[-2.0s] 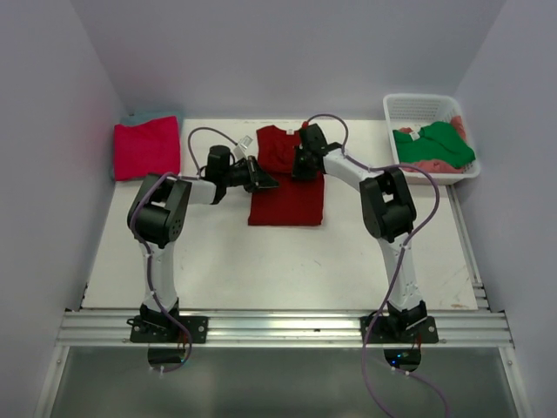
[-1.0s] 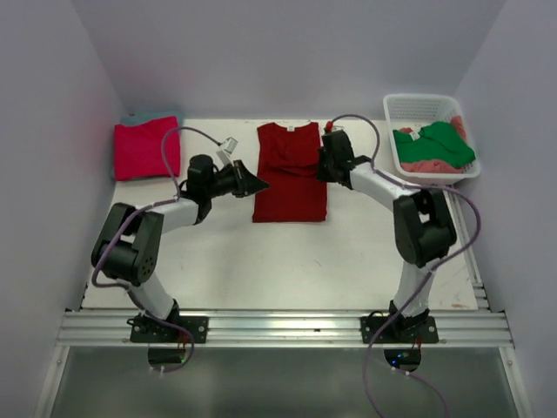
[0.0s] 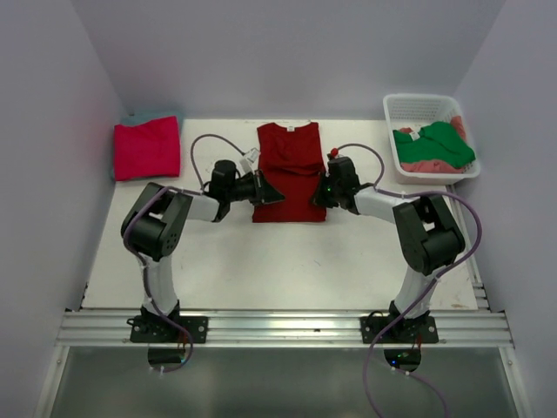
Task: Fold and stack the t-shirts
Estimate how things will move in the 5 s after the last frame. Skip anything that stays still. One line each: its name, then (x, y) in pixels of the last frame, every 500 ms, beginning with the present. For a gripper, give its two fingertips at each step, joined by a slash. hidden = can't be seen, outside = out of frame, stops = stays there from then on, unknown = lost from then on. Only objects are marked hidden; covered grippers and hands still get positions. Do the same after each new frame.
robot's left gripper: (284, 197)/(284, 197) (309, 179)/(309, 179) (315, 186)/(315, 186) (316, 171)/(316, 171) (307, 151)/(307, 150) (294, 143)/(295, 143) (263, 142)/(278, 148) (252, 202)/(268, 202) (248, 224)/(265, 222) (256, 215)/(271, 213) (258, 212)/(272, 210)
robot's right gripper: (311, 200)/(311, 200) (313, 202)/(313, 202) (313, 205)/(313, 205) (313, 205)/(313, 205) (313, 206)/(313, 206) (313, 206)/(313, 206) (313, 205)/(316, 206) (319, 203)/(327, 204) (324, 217)/(332, 218) (319, 219)/(327, 220) (316, 217)/(324, 219)

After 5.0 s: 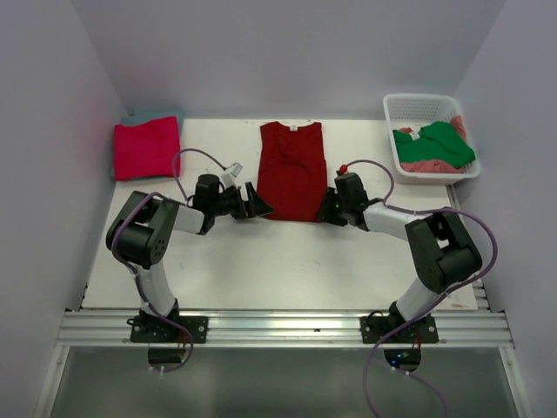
dark red t-shirt: (291, 173) (291, 173) (284, 190) (276, 207) (275, 209) (273, 198) (271, 161) (255, 152) (255, 152) (258, 153) (265, 175)
robot's left gripper: (258, 212)/(272, 210) (264, 216)/(265, 216) (260, 232)/(260, 232) (249, 249)/(249, 249) (240, 227)/(240, 227) (239, 193)/(239, 193) (241, 151)/(241, 151) (201, 144)/(221, 132) (227, 146)/(235, 142) (246, 155)/(247, 155) (247, 173)/(247, 173)
robot's right gripper: (316, 217)/(324, 219) (317, 219)/(317, 219) (317, 227)/(317, 227) (316, 238)/(316, 238) (312, 217)/(312, 217) (303, 186)/(303, 186) (286, 130)/(286, 130) (282, 144)/(305, 146) (290, 143)/(290, 143) (275, 143)/(275, 143) (287, 179)/(287, 179)

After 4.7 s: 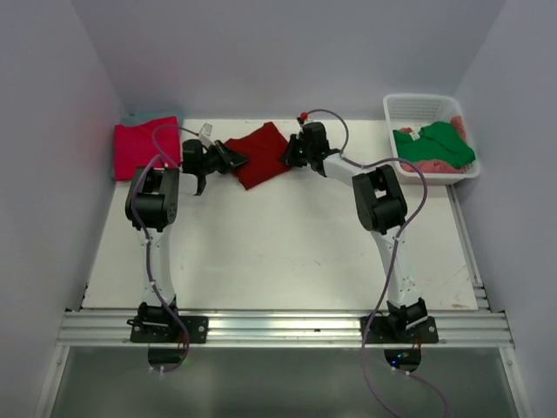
dark red t-shirt: (259, 155) (270, 194) (274, 218) (277, 239) (277, 239) (276, 239) (276, 238) (276, 237) (275, 236) (237, 195) (187, 139)
robot's left gripper: (247, 159)/(247, 158) (252, 200)/(253, 200) (251, 240)/(251, 240) (246, 226)/(246, 226) (230, 241)/(242, 238) (226, 253)/(246, 247) (239, 248)/(257, 241) (259, 241)/(267, 238) (260, 243)/(261, 242) (244, 192)/(244, 192) (180, 115)/(180, 115)
robot's right gripper: (280, 161)/(280, 161) (291, 206)/(291, 206) (299, 246)/(299, 246) (276, 237)/(276, 237) (273, 241)/(273, 241) (273, 243)/(273, 243) (272, 242)/(272, 242) (273, 242)/(273, 242) (272, 242)/(272, 242) (279, 216)/(282, 214) (295, 234)/(298, 232)

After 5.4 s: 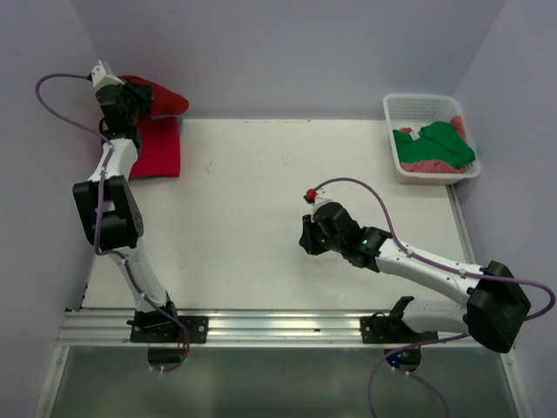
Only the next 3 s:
dark red t-shirt: (154, 97) (156, 126) (151, 133) (147, 135) (147, 139) stops
robot's left gripper: (148, 86)/(149, 86) (153, 143)/(153, 143) (142, 142)/(142, 141) (130, 126)/(131, 126) (146, 152)/(148, 145) (145, 136)/(147, 116) (177, 147)/(191, 143)
robot's right gripper: (300, 241)/(302, 241) (300, 242)/(302, 241) (300, 242)/(302, 241) (301, 243)/(303, 242) (302, 244)/(304, 243) (300, 248)/(304, 247) (291, 234)/(318, 225)

